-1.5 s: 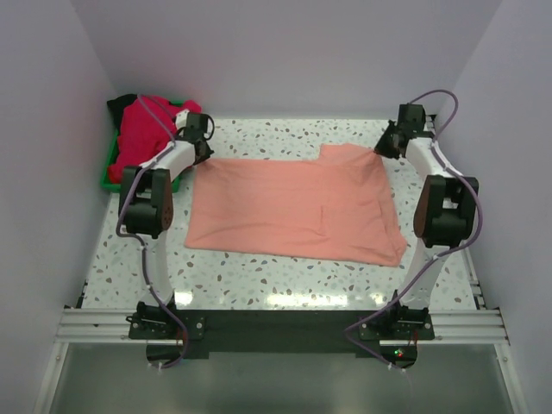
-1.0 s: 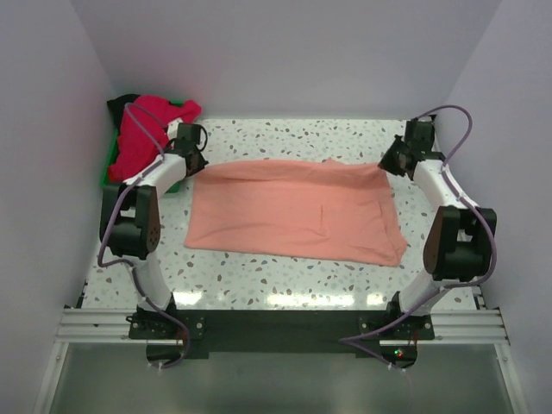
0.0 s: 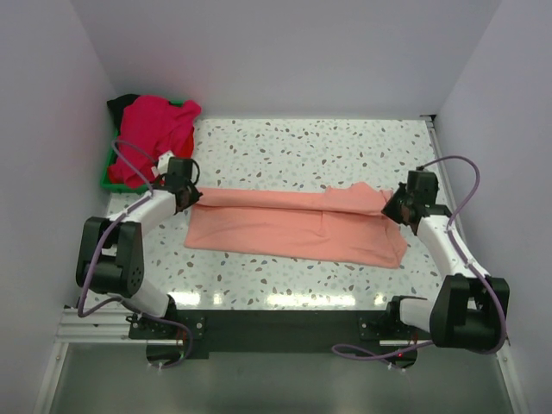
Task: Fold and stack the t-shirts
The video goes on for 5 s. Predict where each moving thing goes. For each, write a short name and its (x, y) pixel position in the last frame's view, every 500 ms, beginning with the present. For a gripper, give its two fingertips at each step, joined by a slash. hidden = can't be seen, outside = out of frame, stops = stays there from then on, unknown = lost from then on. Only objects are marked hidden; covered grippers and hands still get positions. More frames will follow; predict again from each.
robot's left gripper: (192, 198)/(192, 198) (185, 213)/(195, 207) (195, 204)/(204, 198) (205, 202)/(214, 196) (207, 202)/(216, 196) (208, 199)/(217, 193) (208, 201)/(217, 195) (210, 204)/(219, 198) (211, 204)/(220, 198) (210, 211)/(220, 204) (209, 214)/(219, 208)
robot's right gripper: (384, 211)/(384, 211) (377, 211)/(390, 219) (378, 179)/(391, 188) (371, 177)/(384, 185) (353, 182)/(369, 188) (365, 187)/(366, 187) (366, 203)/(366, 203) (360, 229)/(364, 230) (353, 210)/(364, 214) (335, 215)/(347, 217) (336, 219)/(336, 219)

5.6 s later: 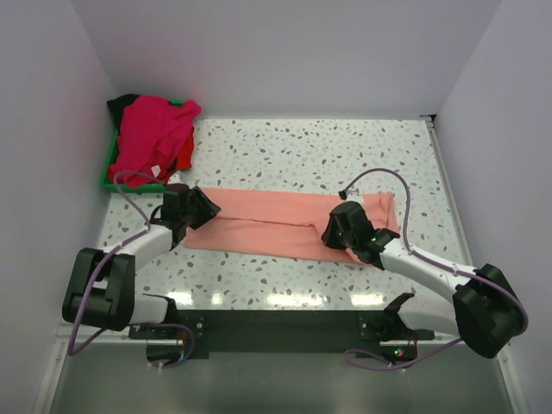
salmon pink t-shirt: (298, 227) (298, 227) (298, 227) (293, 209) (287, 200) (289, 209) (289, 210) (289, 208) (291, 204) stops
robot's left gripper: (209, 215)/(219, 208) (208, 213)/(217, 207) (208, 225)/(213, 222) (221, 232)/(223, 230) (252, 257)/(254, 256) (272, 263)/(283, 262) (263, 254)/(268, 255) (267, 267)/(274, 270) (283, 263)/(292, 266) (284, 247)/(296, 250) (255, 240)/(266, 240)
robot's right gripper: (322, 237)/(324, 237) (328, 225)/(340, 227) (348, 232)/(360, 236) (335, 189)/(346, 193) (314, 156)/(326, 158) (292, 156)/(314, 153) (302, 157)/(325, 156) (298, 170)/(320, 169) (289, 155)/(310, 153) (289, 146)/(314, 142) (302, 206)/(321, 207)

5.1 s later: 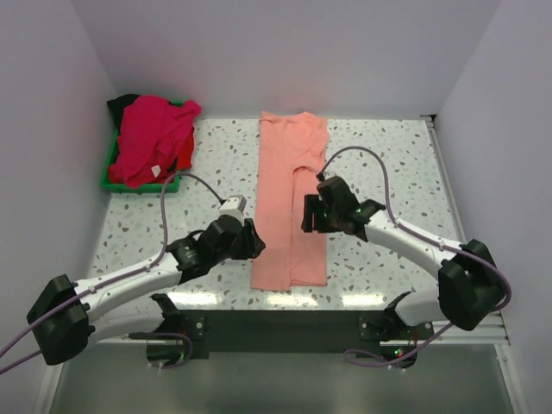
salmon pink t-shirt: (292, 202) (292, 202) (292, 202) (292, 204) (294, 209) (295, 211) (295, 212) (294, 212) (294, 200) (294, 186) (295, 180)
robot's left gripper: (253, 245)/(263, 245) (247, 265)/(257, 265) (251, 273)/(259, 272) (256, 276)/(256, 276) (253, 282)/(259, 281) (257, 291)/(264, 290) (261, 296)/(261, 296) (261, 299)/(261, 299) (269, 261)/(269, 261) (274, 208)/(274, 208) (269, 186)/(269, 186)
robot's right gripper: (303, 225)/(320, 225) (318, 266)/(331, 266) (317, 282)/(327, 281) (325, 285)/(326, 285) (330, 291)/(330, 291) (331, 292)/(332, 292) (332, 292)/(332, 292) (330, 292)/(331, 292) (323, 259)/(324, 259) (324, 203)/(325, 203) (321, 181)/(322, 181)

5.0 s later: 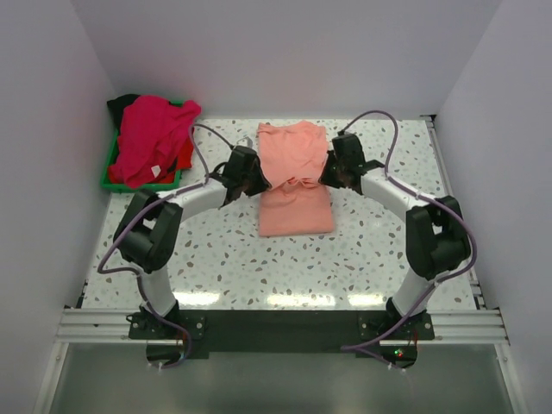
salmon pink t-shirt: (295, 179) (295, 178) (295, 178) (295, 178) (295, 178) (289, 195) (286, 217) stops
robot's left gripper: (269, 185)/(269, 185) (262, 182)/(268, 180) (261, 177)/(265, 176) (272, 180)/(274, 179) (269, 181)/(270, 180) (261, 201)/(262, 200) (254, 221)/(256, 220) (252, 208)/(254, 207) (256, 206)/(258, 205) stops
robot's right gripper: (321, 180)/(322, 180) (325, 178)/(327, 179) (319, 174)/(333, 178) (308, 169)/(316, 171) (312, 174)/(320, 176) (307, 193)/(316, 194) (305, 216)/(317, 216) (269, 147)/(281, 144) (259, 161)/(270, 156) (250, 155)/(261, 149) (255, 159)/(259, 157)

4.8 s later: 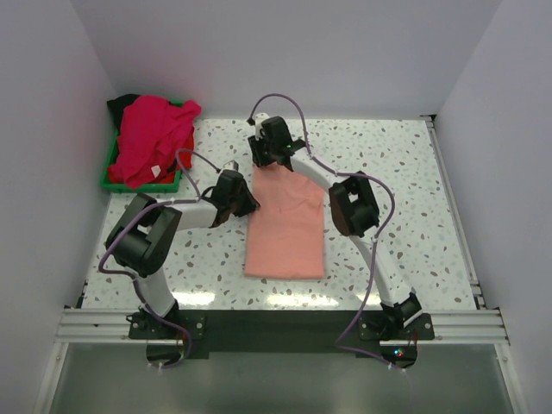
robot's left gripper: (256, 206)/(258, 205) (258, 205)/(258, 205) (258, 205)/(258, 205) (250, 199)/(257, 196) (231, 234)/(241, 230) (230, 250)/(242, 245) (230, 256)/(241, 252) (236, 260)/(248, 257) (241, 266)/(249, 264) (247, 271)/(253, 269) (254, 276)/(254, 276)
robot's right gripper: (254, 160)/(260, 157) (257, 155)/(258, 155) (262, 148)/(269, 148) (289, 152)/(301, 154) (314, 242)/(325, 245) (321, 251)/(330, 253) (321, 251)/(327, 253) (319, 271)/(327, 274) (317, 274)/(329, 278) (315, 277)/(324, 281) (320, 278)/(320, 278)

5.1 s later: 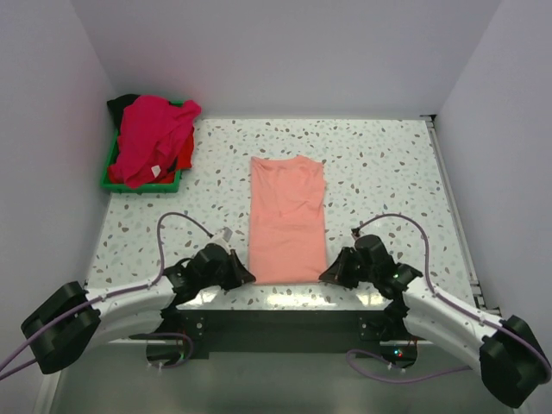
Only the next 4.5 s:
salmon pink t-shirt: (288, 222) (288, 222) (289, 209) (288, 192) (287, 179) stops
robot's left gripper: (254, 278)/(254, 278) (256, 279)/(257, 279) (263, 230)/(263, 230) (261, 156)/(261, 156) (237, 166)/(248, 158) (245, 165)/(253, 159) (248, 151)/(258, 144) (252, 152)/(257, 148) (256, 150)/(256, 150) (257, 139)/(257, 139)
robot's right gripper: (321, 278)/(321, 278) (326, 278)/(327, 278) (323, 234)/(324, 234) (313, 154)/(314, 155) (303, 143)/(323, 149) (310, 151)/(326, 156) (303, 139)/(319, 143) (299, 142)/(311, 146) (303, 148)/(303, 148) (312, 132)/(312, 132)

